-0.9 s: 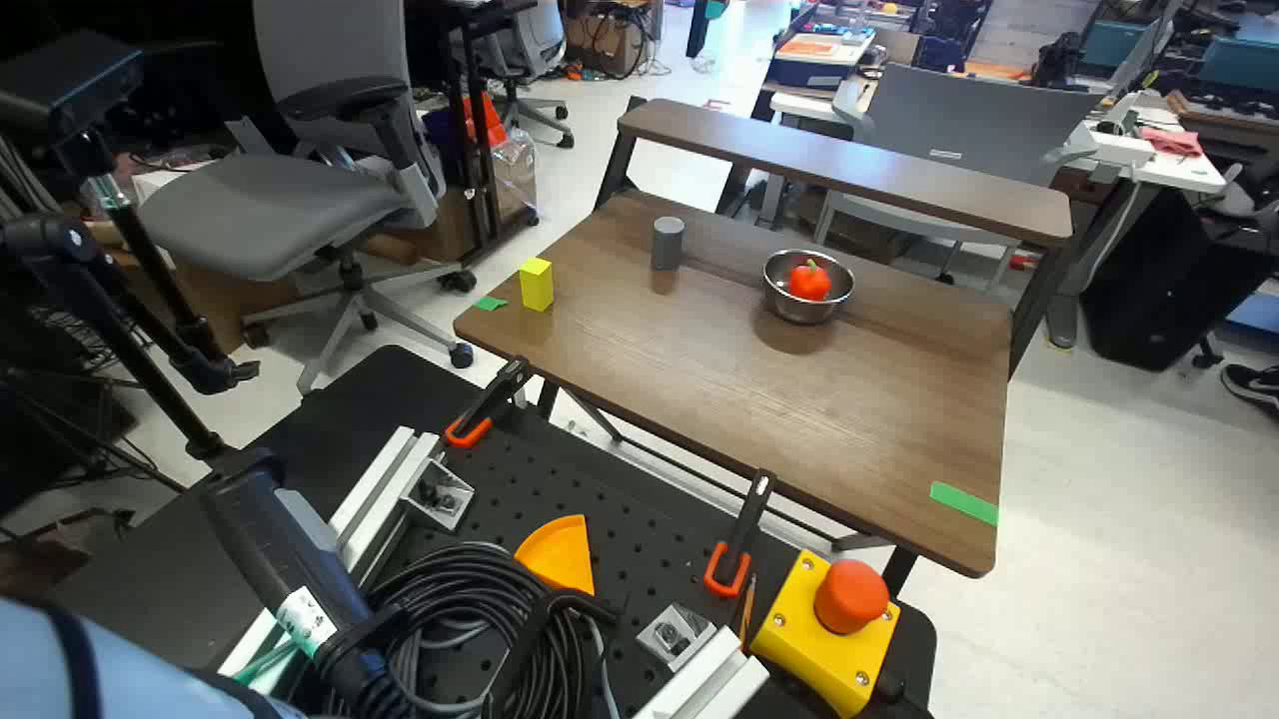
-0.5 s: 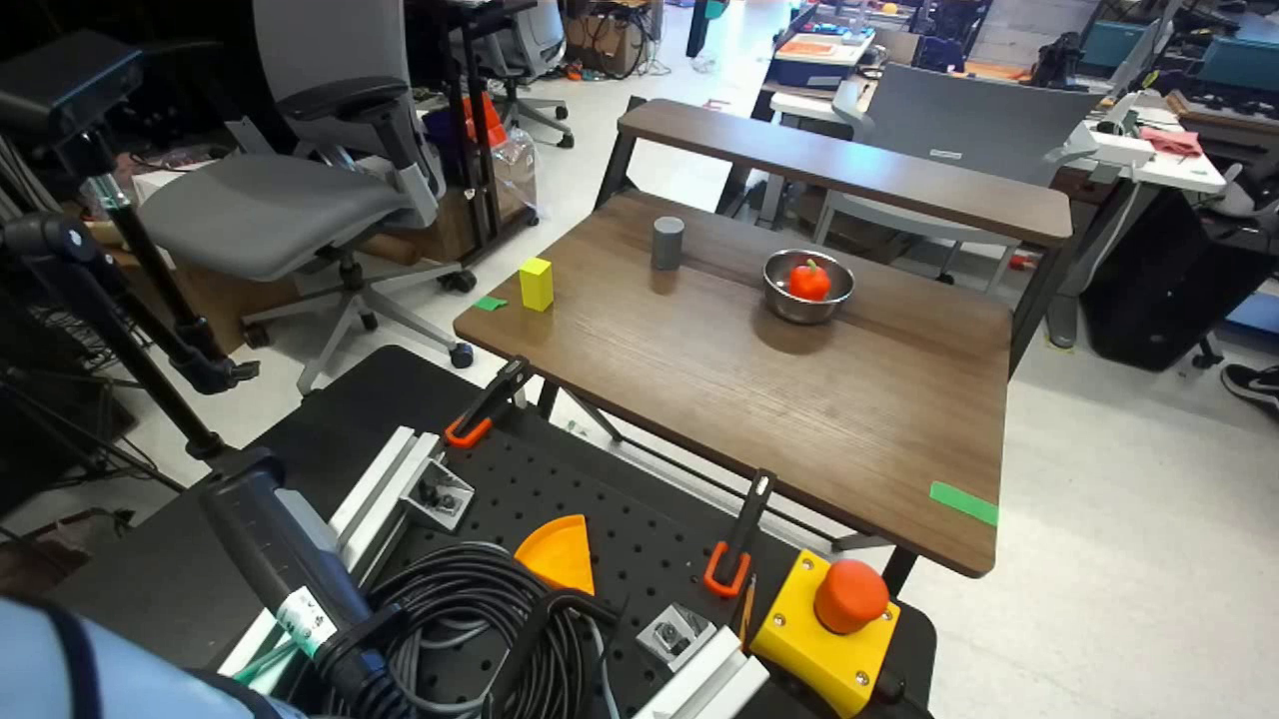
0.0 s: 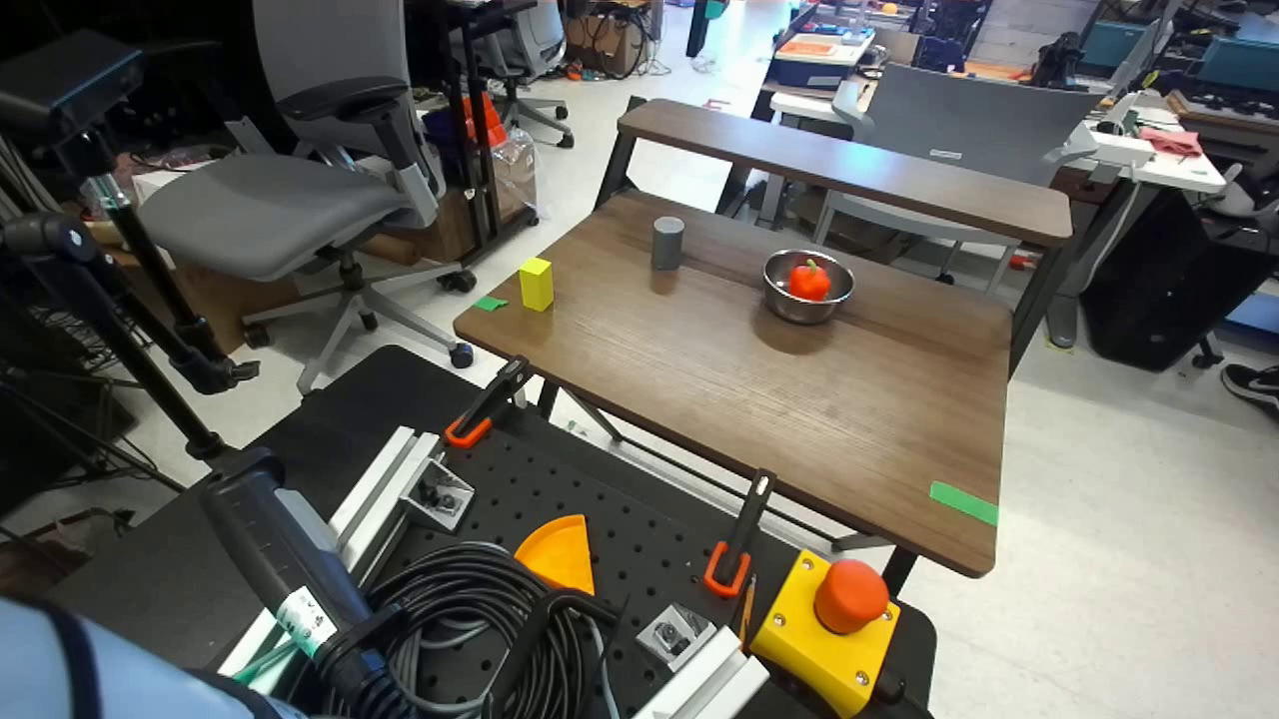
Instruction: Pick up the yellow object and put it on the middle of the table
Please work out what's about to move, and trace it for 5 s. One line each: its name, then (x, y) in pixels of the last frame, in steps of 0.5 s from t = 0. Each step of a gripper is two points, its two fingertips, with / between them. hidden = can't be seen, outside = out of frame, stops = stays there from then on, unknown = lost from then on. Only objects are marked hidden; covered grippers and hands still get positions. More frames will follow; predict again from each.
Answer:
yellow block: (536, 284) (536, 284) (536, 284) (536, 284) (536, 284) (536, 284) (536, 284) (536, 284) (536, 284) (534, 278) (601, 266)
robot gripper: outside outside outside (582, 70)/(658, 100) (549, 118)/(623, 146) (509, 178)/(580, 204) (493, 221)/(561, 244) (488, 255)/(554, 276) (508, 278)/(556, 292) (514, 275)/(547, 286) (583, 271)/(614, 275)

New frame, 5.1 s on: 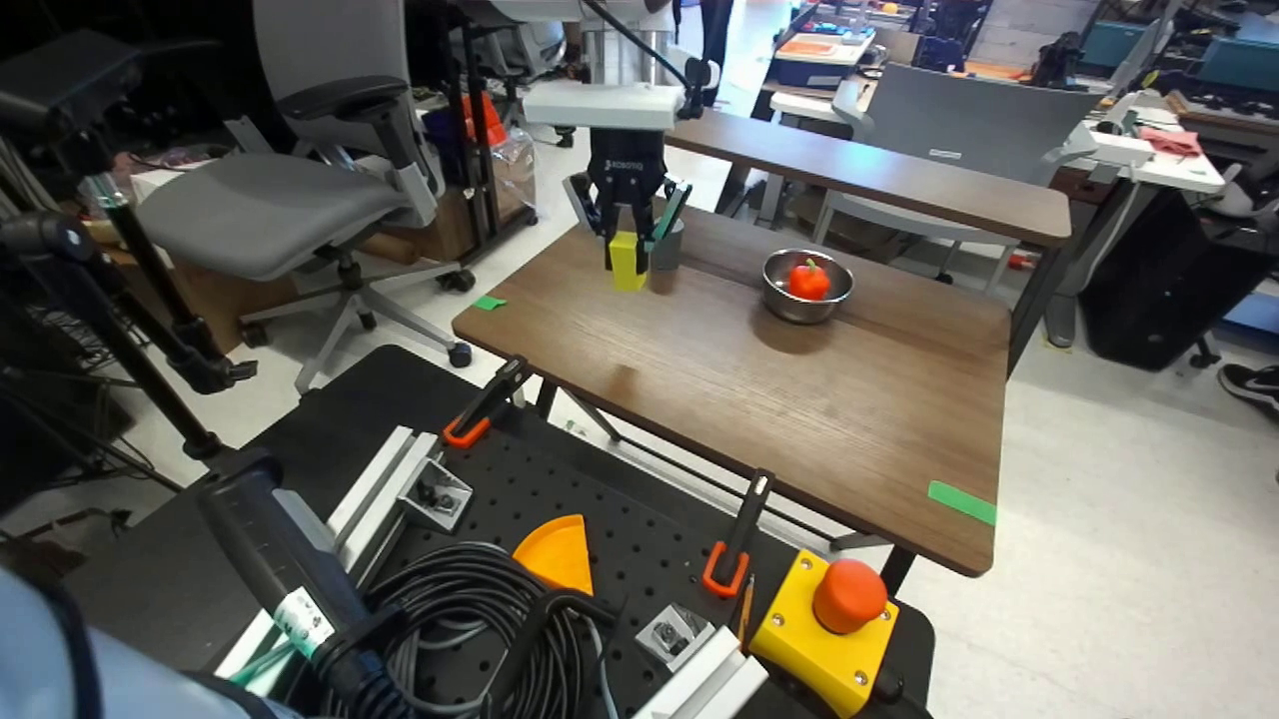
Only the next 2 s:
yellow block: (627, 262) (710, 303) (715, 339) (708, 331) (691, 326)
robot gripper: (610, 270)/(642, 272) (692, 311)/(726, 317) (694, 342)/(730, 351) (662, 313)/(720, 326) (610, 274)/(693, 288)

